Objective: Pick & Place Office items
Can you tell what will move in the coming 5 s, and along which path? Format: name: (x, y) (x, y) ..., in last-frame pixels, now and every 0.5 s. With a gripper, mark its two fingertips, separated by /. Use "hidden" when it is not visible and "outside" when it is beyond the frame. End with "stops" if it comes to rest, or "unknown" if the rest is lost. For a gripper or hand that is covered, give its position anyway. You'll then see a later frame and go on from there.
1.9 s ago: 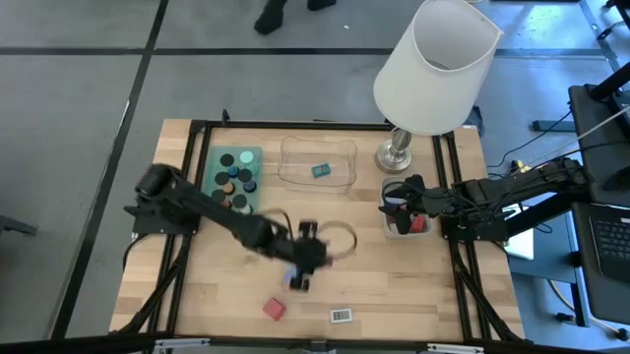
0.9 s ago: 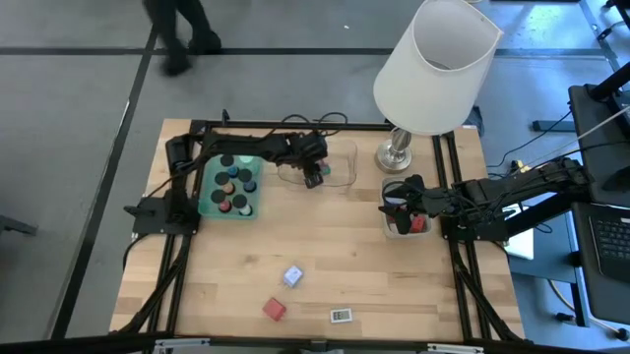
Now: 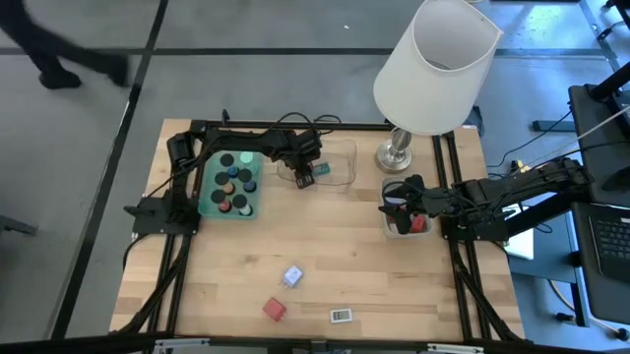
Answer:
clear plastic container: (316, 162) (316, 161) (316, 161) (314, 175) stops
robot's left gripper: (304, 163)/(307, 171) (304, 160)/(308, 171) (308, 167)/(311, 179) (308, 196)/(308, 209) (282, 235)/(283, 248) (278, 259)/(277, 273) (278, 259)/(277, 273) (279, 257)/(278, 271) (280, 254)/(279, 268) (280, 254)/(279, 268) (278, 262)/(276, 276)
robot's right gripper: (378, 208)/(385, 195) (378, 208)/(385, 195) (378, 208)/(385, 195) (378, 208)/(385, 195) (378, 207)/(385, 194) (367, 212)/(373, 203) (353, 282)/(347, 266) (344, 309)/(338, 291) (343, 324)/(339, 302) stops

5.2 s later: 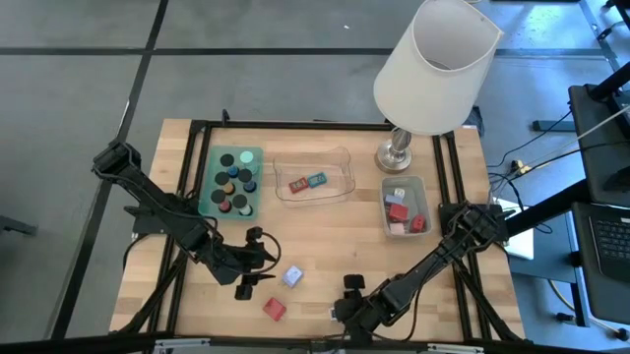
small white staple box: (339, 314) hidden hidden hidden hidden hidden hidden hidden (323, 193) stops
robot's left gripper: (278, 262)/(276, 276) (278, 262)/(276, 276) (278, 262)/(276, 276) (278, 262)/(276, 276) (278, 262)/(276, 276) (278, 262)/(276, 276) (278, 262)/(276, 276) (278, 261)/(276, 275) (282, 247)/(283, 261) (294, 246)/(296, 259) (297, 269)/(297, 285)
robot's right gripper: (342, 317)/(341, 306) (335, 292)/(336, 281) (317, 211)/(322, 202) (315, 176)/(320, 168) (312, 177)/(318, 169) (320, 179)/(326, 172) (321, 181)/(327, 173) (320, 183)/(328, 172) (317, 183)/(325, 168) (319, 229)/(322, 210) (328, 252)/(330, 232)

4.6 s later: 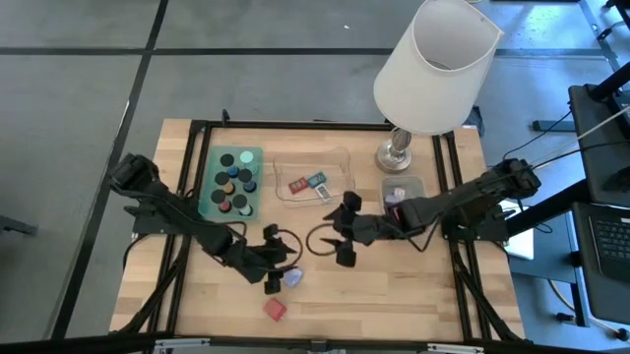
lavender block: (292, 276) (292, 276) (291, 275) (291, 275) (291, 275) (309, 257) (334, 240) (347, 242) stops
robot's left gripper: (297, 253)/(298, 266) (298, 271)/(298, 288) (293, 262)/(298, 281) (291, 264)/(297, 282) (291, 267)/(296, 285) (298, 266)/(301, 280) (338, 233)/(341, 246) (345, 235)/(348, 249) (341, 231)/(344, 248) (287, 229)/(291, 245) (268, 233)/(275, 248)
robot's right gripper: (320, 236)/(323, 217) (329, 254)/(331, 234) (333, 263)/(334, 243) (334, 264)/(335, 244) (334, 264)/(335, 244) (335, 263)/(337, 243) (352, 251)/(356, 231) (357, 249)/(361, 230) (356, 248)/(362, 229) (360, 241)/(365, 223) (346, 251)/(348, 229)

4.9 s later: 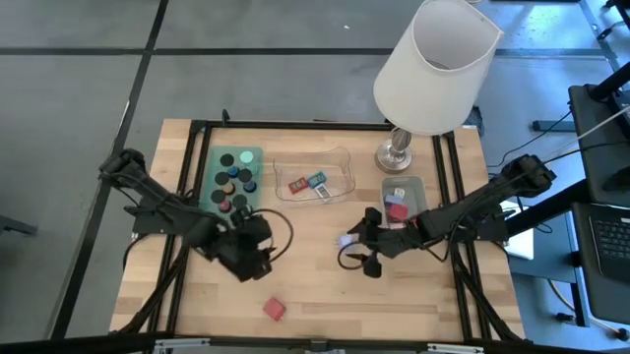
lavender block: (348, 243) (347, 243) (346, 244) (353, 234) (359, 223) (364, 215) hidden hidden hidden hidden hidden
robot's left gripper: (270, 232)/(276, 247) (265, 237)/(271, 254) (264, 239)/(270, 255) (261, 236)/(267, 252) (261, 236)/(267, 252) (261, 236)/(267, 252) (262, 234)/(268, 251) (262, 232)/(269, 249) (262, 232)/(269, 249) (258, 269)/(256, 286) (273, 299)/(265, 316)
robot's right gripper: (346, 255)/(347, 234) (346, 248)/(348, 226) (343, 256)/(343, 234) (341, 255)/(342, 240) (342, 253)/(343, 240) (367, 214)/(372, 201) (406, 196)/(417, 188) (404, 194)/(416, 188) (401, 196)/(416, 188) (386, 189)/(402, 177) (379, 192)/(395, 181)

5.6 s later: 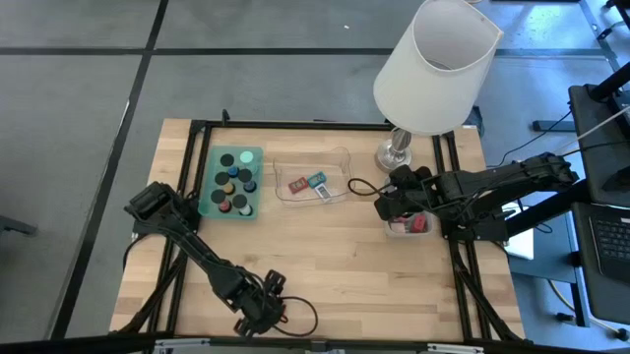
red block: (275, 309) (275, 309) (275, 309) (274, 301) (294, 251) (315, 201) (322, 184) (328, 178) (330, 176) (331, 170) (331, 167)
robot's left gripper: (280, 301)/(268, 321) (280, 299)/(269, 318) (279, 301)/(271, 318) (278, 289)/(273, 303) (287, 211)/(292, 225) (310, 183)/(318, 198) (317, 174)/(325, 189) (323, 169)/(331, 184) (325, 168)/(334, 183) (326, 161)/(334, 176) (326, 159)/(334, 174)
robot's right gripper: (379, 193)/(395, 182) (379, 193)/(395, 182) (379, 193)/(395, 182) (375, 195)/(390, 184) (345, 205)/(354, 192) (338, 193)/(346, 180) (332, 191)/(340, 178) (330, 187)/(337, 174) (329, 179)/(336, 167) (328, 171)/(335, 162) (330, 167)/(334, 162)

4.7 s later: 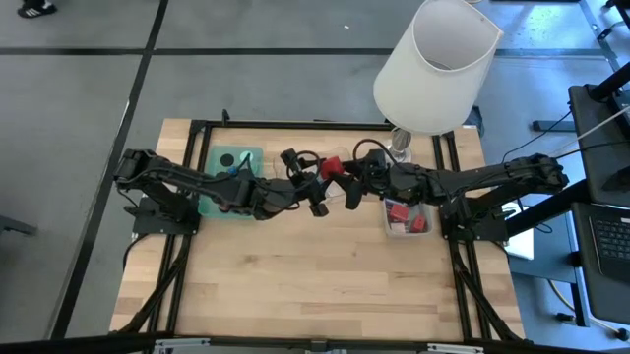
red block: (332, 167) (331, 166) (361, 163) (402, 189) hidden hidden hidden hidden (415, 215) (415, 215) hidden
robot's left gripper: (325, 160)/(334, 175) (325, 158)/(334, 174) (309, 150)/(325, 169) (318, 178)/(327, 198) (308, 181)/(317, 200) (303, 177)/(313, 195) (303, 177)/(313, 195) (303, 179)/(311, 199) (268, 160)/(273, 181) (235, 160)/(244, 179) (226, 165)/(230, 183)
robot's right gripper: (329, 169)/(335, 162) (330, 167)/(334, 162) (357, 165)/(362, 160) (405, 195)/(412, 191) (408, 211)/(415, 206) (413, 214)/(419, 209) (411, 213)/(420, 206) (411, 214)/(422, 202) (398, 187)/(406, 174) (387, 172)/(398, 159) (389, 196)/(396, 181)

